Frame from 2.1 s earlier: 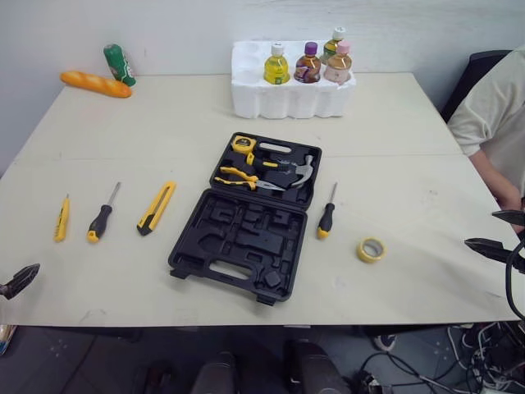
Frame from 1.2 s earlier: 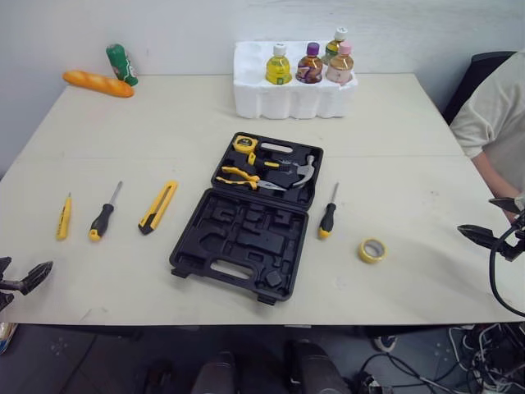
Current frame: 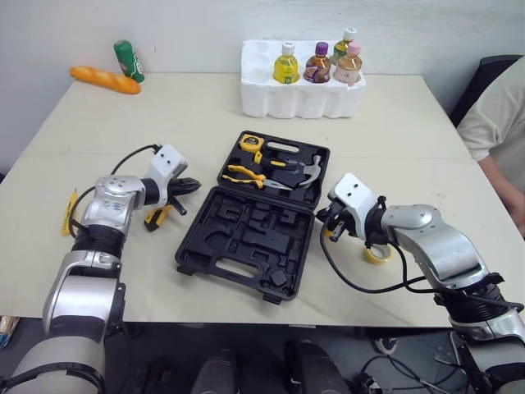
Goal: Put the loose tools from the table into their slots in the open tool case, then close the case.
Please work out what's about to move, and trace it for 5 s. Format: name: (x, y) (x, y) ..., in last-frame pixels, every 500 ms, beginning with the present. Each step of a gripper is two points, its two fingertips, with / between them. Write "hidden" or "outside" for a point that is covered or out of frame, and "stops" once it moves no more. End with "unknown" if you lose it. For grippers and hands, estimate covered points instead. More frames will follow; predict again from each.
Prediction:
black tool case: (257, 215) (254, 220) (252, 225) (250, 229) (249, 231) (251, 231) (249, 231) (250, 231) (251, 231) (254, 231) (259, 231)
flathead screwdriver: hidden hidden hidden (97, 219) (100, 219) (103, 217) (101, 218) (103, 217) (107, 214) (129, 202) (190, 193)
yellow voltage tester pen: (70, 214) (64, 218) (59, 221) (56, 224) (59, 221) (63, 220) (61, 221) hidden hidden hidden (73, 211)
yellow utility knife: (164, 204) (160, 206) (155, 208) (152, 210) (155, 209) (158, 208) (155, 209) (157, 208) (158, 207) (161, 206) (167, 204)
yellow tape roll: (378, 253) (374, 250) (369, 248) (367, 247) (370, 248) (373, 250) (370, 250) (372, 250) (373, 251) (376, 252) (380, 254)
left gripper: (197, 182)/(201, 185) (197, 192)/(200, 195) (197, 201)/(200, 205) (193, 211)/(195, 214) (145, 221)/(154, 224) (19, 233)/(51, 237) (13, 238)/(46, 241) (75, 223)/(110, 223) (101, 215)/(122, 217) (131, 201)/(138, 208) (190, 190)/(192, 202)
right gripper: (318, 213)/(316, 216) (313, 209)/(311, 213) (308, 206)/(306, 211) (309, 201)/(307, 206) (355, 196)/(347, 203) (474, 220)/(444, 242) (465, 218)/(437, 243) (340, 202)/(328, 246) (315, 198)/(304, 244) (328, 201)/(314, 246) (358, 218)/(344, 260)

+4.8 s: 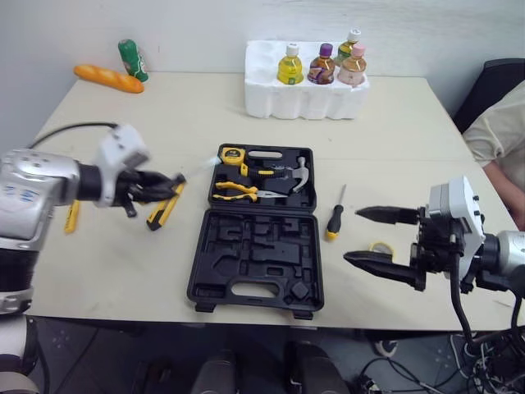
flathead screwdriver: (171, 183) (219, 207) (240, 218) (244, 221) (248, 222) (243, 225) (235, 225) (238, 225) (239, 225) (237, 224) (234, 224)
left gripper: (171, 181)/(176, 193) (218, 204)/(217, 215) (240, 214)/(235, 225) (247, 217)/(240, 234) (253, 207)/(257, 220) (251, 219)/(252, 225) (226, 209)/(231, 218) (18, 258)/(55, 257) (22, 257)/(61, 257) (177, 199)/(197, 228) (229, 188)/(238, 225)
right gripper: (355, 213)/(343, 256) (361, 225)/(346, 265) (364, 231)/(345, 270) (360, 232)/(341, 270) (355, 228)/(337, 267) (358, 231)/(339, 267) (383, 218)/(360, 247) (472, 215)/(442, 234) (471, 217)/(442, 236) (380, 219)/(353, 221) (350, 217)/(327, 226)

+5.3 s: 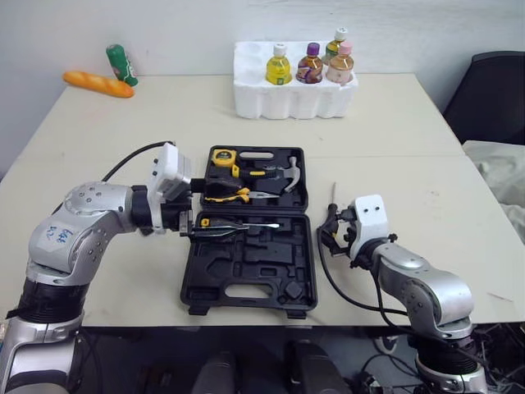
Phillips screwdriver: (331, 217) (332, 211) (327, 200) (303, 215) (275, 244) (274, 236) stops
left gripper: (244, 187)/(249, 227) (237, 189)/(243, 230) (215, 196)/(224, 234) (183, 210)/(192, 246) (152, 226)/(158, 263) (165, 223)/(172, 259) (170, 220)/(178, 256) (176, 216)/(184, 252) (177, 214)/(188, 247) (96, 245)/(120, 258) (18, 263)/(55, 262)
right gripper: (340, 214)/(321, 233) (336, 211)/(328, 220) (333, 202)/(324, 213) (307, 213)/(299, 225) (272, 236)/(265, 248) (272, 231)/(265, 240) (265, 213)/(257, 236) (259, 221)/(255, 237) (266, 226)/(263, 236) (388, 226)/(370, 245) (498, 230)/(466, 251)

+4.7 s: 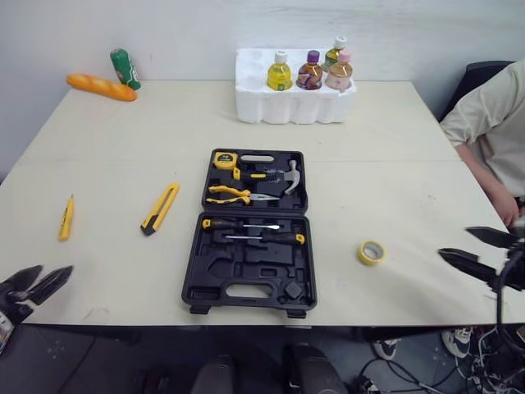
black tool case: (252, 233) (253, 233) (252, 233) (255, 233) (256, 232) (257, 231) (260, 231) (262, 231) (262, 231) (261, 232) (258, 233)
flathead screwdriver: (233, 225) (233, 225) (233, 225) (236, 224) (237, 223) (239, 222) (242, 222) (243, 222) (244, 222) (242, 223) (239, 224)
yellow voltage tester pen: (66, 220) (67, 219) (66, 219) (73, 215) (148, 222) (226, 234) (236, 242) (238, 242) (239, 243) (237, 244) (234, 246)
yellow utility knife: (160, 209) (160, 209) (159, 209) (163, 207) hidden hidden (169, 204) (171, 203) (171, 203) (169, 206) (167, 209)
yellow tape roll: (372, 253) (374, 253) (373, 253) (376, 255) (378, 254) (379, 253) (382, 254) (383, 255) (383, 255) (380, 255) (377, 254)
left gripper: (43, 266)/(73, 266) (15, 254)/(54, 250) (39, 218)/(75, 212) (65, 216)/(81, 216) (141, 218)/(146, 227) (216, 226)/(217, 241) (231, 233)/(229, 251) (238, 230)/(233, 248) (242, 232)/(238, 238) (238, 239)/(236, 244) (234, 239)/(232, 246)
right gripper: (465, 229)/(437, 251) (486, 221)/(458, 246) (394, 180)/(389, 227) (377, 173)/(379, 226) (383, 192)/(385, 243) (388, 220)/(384, 267) (375, 227)/(366, 275) (371, 228)/(363, 276) (368, 229)/(360, 276) (368, 229)/(360, 275) (373, 231)/(363, 273)

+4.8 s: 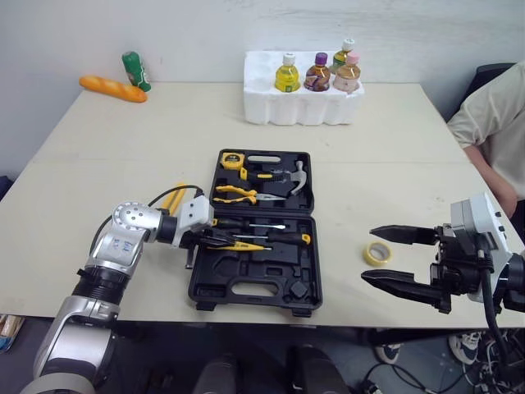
yellow utility knife: (167, 209) (167, 210) (168, 208) (168, 207) (171, 206) (173, 205) (217, 234) (260, 265) (261, 274) stops
left gripper: (236, 240)/(234, 245) (231, 239)/(230, 247) (105, 237)/(127, 242) (79, 223)/(111, 232) (135, 207)/(163, 218) (161, 204)/(177, 212) (208, 227)/(214, 241) (251, 250)/(249, 273) (252, 251)/(248, 283) (264, 260)/(259, 279) (258, 258)/(255, 276)
right gripper: (369, 231)/(361, 275) (378, 230)/(367, 270) (477, 240)/(451, 269) (500, 229)/(470, 254) (416, 204)/(406, 249) (390, 197)/(383, 248) (381, 227)/(374, 275) (375, 257)/(367, 305) (381, 263)/(369, 309) (382, 266)/(370, 311) (387, 263)/(374, 306)

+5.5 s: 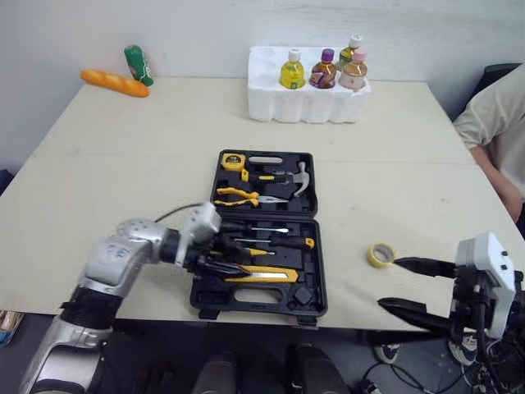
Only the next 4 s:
yellow tape roll: (381, 255) (380, 255) (378, 255) (379, 254) (364, 252) (326, 269) (306, 294) stops
left gripper: (252, 255)/(251, 273) (253, 231)/(253, 261) (255, 208)/(255, 249) (272, 207)/(268, 255) (272, 221)/(264, 270) (252, 242)/(240, 289) (247, 251)/(237, 300) (249, 247)/(237, 294) (250, 241)/(240, 288)
right gripper: (393, 261)/(377, 301) (394, 251)/(386, 292) (395, 240)/(395, 283) (386, 246)/(385, 275) (362, 253)/(360, 268) (326, 270)/(325, 284) (303, 293)/(311, 314) (291, 286)/(294, 297) (291, 293)/(291, 300)

